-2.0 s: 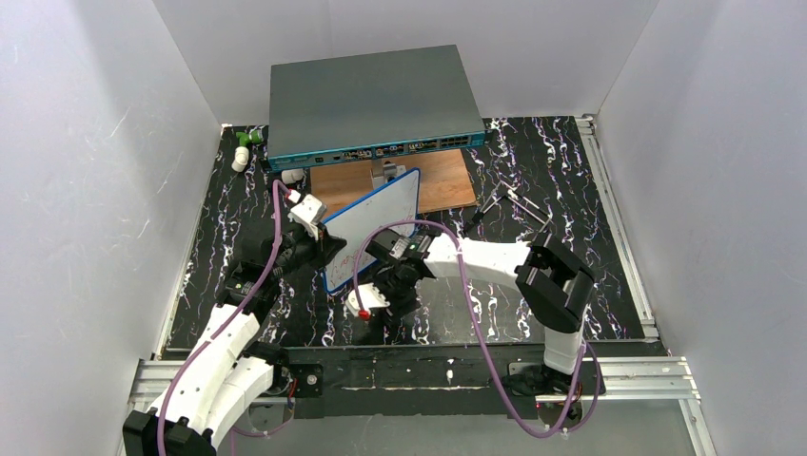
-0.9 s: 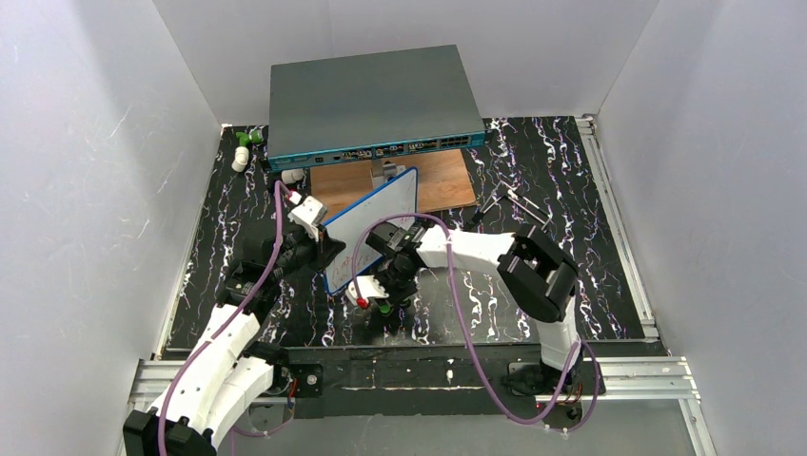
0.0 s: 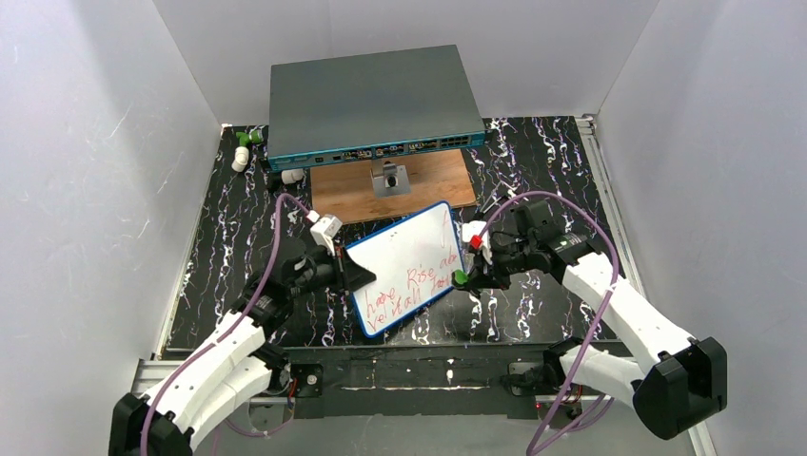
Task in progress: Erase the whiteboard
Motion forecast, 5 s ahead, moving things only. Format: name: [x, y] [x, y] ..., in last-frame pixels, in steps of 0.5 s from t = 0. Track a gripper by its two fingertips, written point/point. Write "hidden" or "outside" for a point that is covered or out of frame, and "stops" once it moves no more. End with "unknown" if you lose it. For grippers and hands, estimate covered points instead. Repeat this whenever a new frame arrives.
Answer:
green and black eraser: [460, 278] [458, 263] [448, 264] [443, 259] [440, 251] [440, 240] [443, 229] [445, 217] [447, 208] [440, 225] [450, 220]
robot's right gripper: [466, 283]/[466, 283] [462, 268]/[462, 267] [452, 270]/[452, 269] [446, 263]/[447, 262] [443, 255]/[444, 255] [441, 251]/[441, 251] [443, 241]/[443, 241] [452, 226]/[453, 226] [445, 221]/[445, 220] stops

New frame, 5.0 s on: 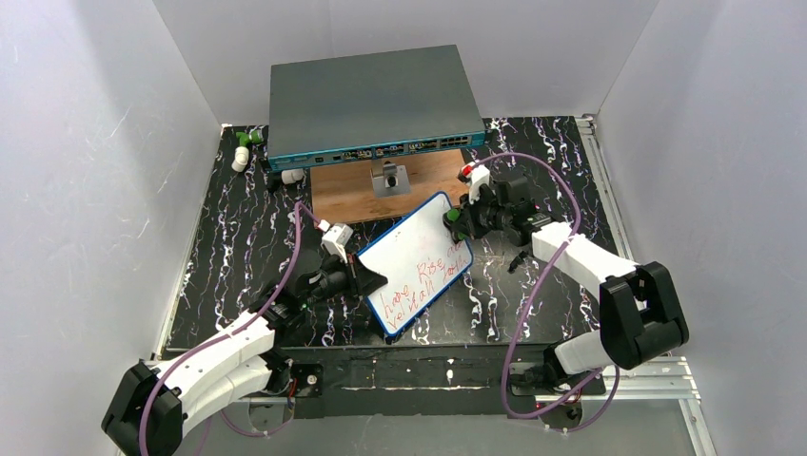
green and black eraser: [451, 219] [439, 231] [453, 234] [454, 223] [456, 225] [454, 213] [456, 224] [455, 217] [453, 209] [453, 212] [455, 225]
robot's right gripper: [454, 225]/[454, 225] [444, 238]/[444, 238] [456, 247]/[456, 247] [459, 225]/[460, 224] [460, 227]/[460, 227] [460, 224]/[460, 224] [460, 225]/[460, 225] [462, 234]/[462, 234] [463, 232]/[463, 232] [465, 237]/[466, 237] [468, 262]/[468, 261]

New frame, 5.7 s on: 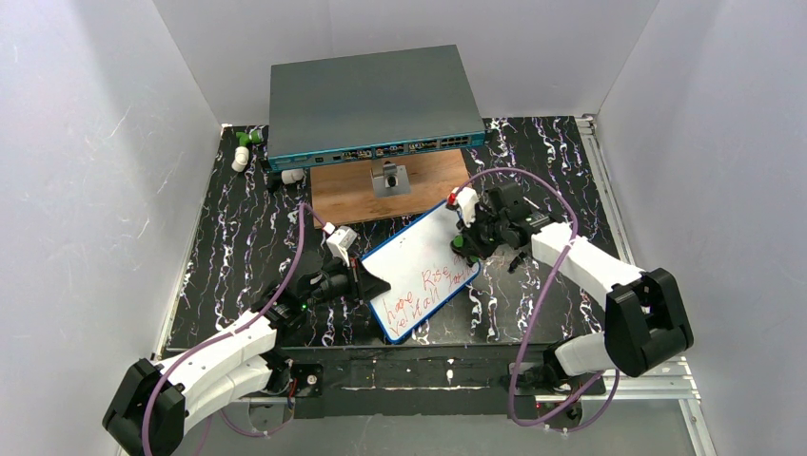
blue-framed whiteboard: [420, 270] [420, 270] [420, 270] [420, 270] [422, 272] [424, 272] [428, 267] [431, 260] stops
green and black eraser: [459, 244] [453, 243] [445, 261] [464, 246] [450, 255] [416, 291] hidden hidden hidden hidden hidden
robot's left gripper: [391, 287]/[391, 287] [390, 287]/[390, 287] [390, 287]/[390, 287] [390, 287]/[390, 287] [391, 289]/[391, 289] [396, 288]/[396, 288] [399, 281]/[399, 281] [400, 273]/[400, 273] stops
robot's right gripper: [463, 250]/[463, 250] [466, 240]/[467, 240] [448, 266]/[449, 266] [469, 251]/[469, 251] [454, 259]/[454, 258] [414, 296]/[414, 295] [409, 304]/[409, 303] [411, 283]/[411, 282] [413, 298]/[413, 297] [416, 292]/[416, 292] [418, 301]/[417, 301]

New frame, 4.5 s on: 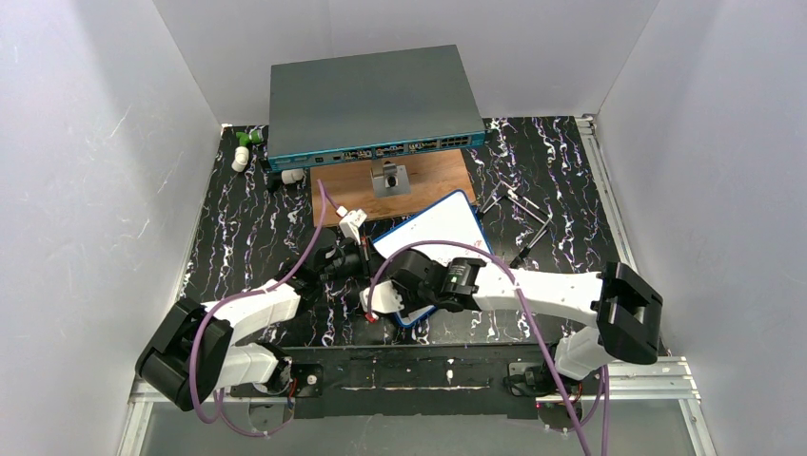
robot's right gripper: [414, 287]/[414, 286] [418, 303]/[417, 302] [415, 295]/[414, 295] [411, 301]/[411, 300] [409, 302]/[409, 301] [414, 287]/[414, 287] [412, 301]/[412, 300] [421, 283]/[421, 282] [416, 299]/[416, 298] [425, 284]/[425, 283] [422, 292]/[422, 292]

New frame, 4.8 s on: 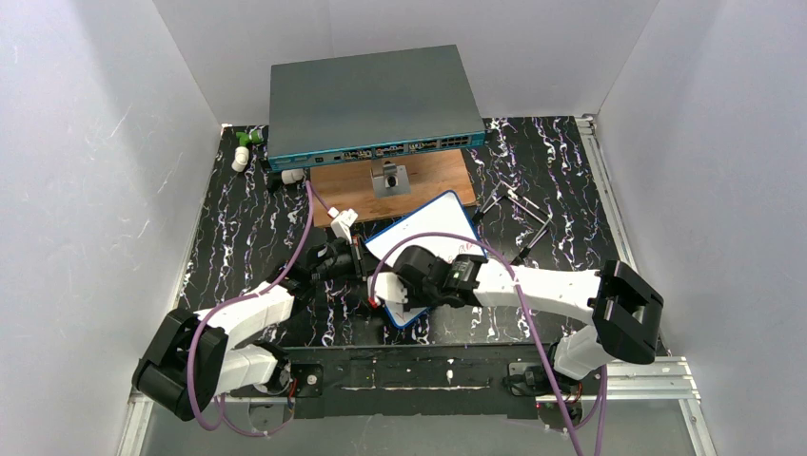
robot's right gripper: [423, 290]/[423, 289] [423, 288]/[423, 287] [432, 269]/[432, 269] [428, 284]/[428, 283] [432, 277]/[432, 277] [442, 266]/[442, 266] [432, 288]/[432, 287] [442, 275]/[442, 275] [453, 258]/[453, 257] [437, 264]/[437, 264] [449, 276]/[449, 275]

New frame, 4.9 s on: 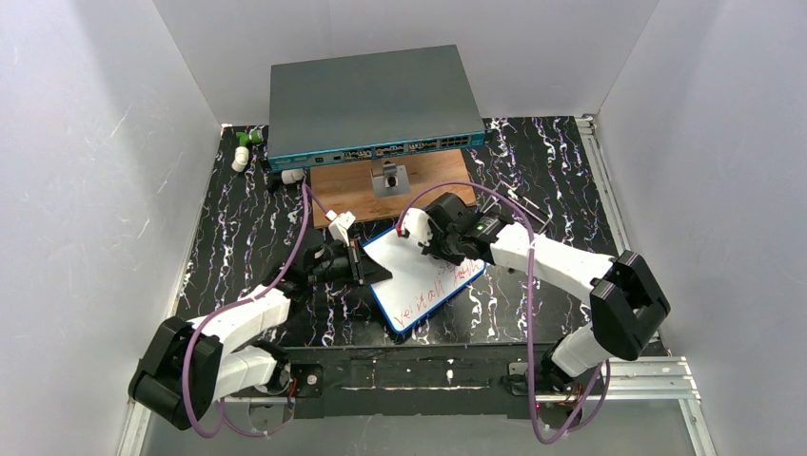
green and black eraser: hidden hidden hidden hidden [452, 272] [453, 273] [456, 267] [453, 268] [458, 262] [468, 256] [456, 272]
robot's right gripper: [445, 253]/[445, 252] [451, 279]/[451, 279] [456, 272]/[456, 272] [465, 262]/[465, 262] [458, 276]/[458, 276] [455, 283]/[455, 282] [463, 271]/[464, 270] [466, 262]/[466, 261] [456, 279]/[456, 278] [479, 254]/[480, 253] [469, 268]/[469, 267]

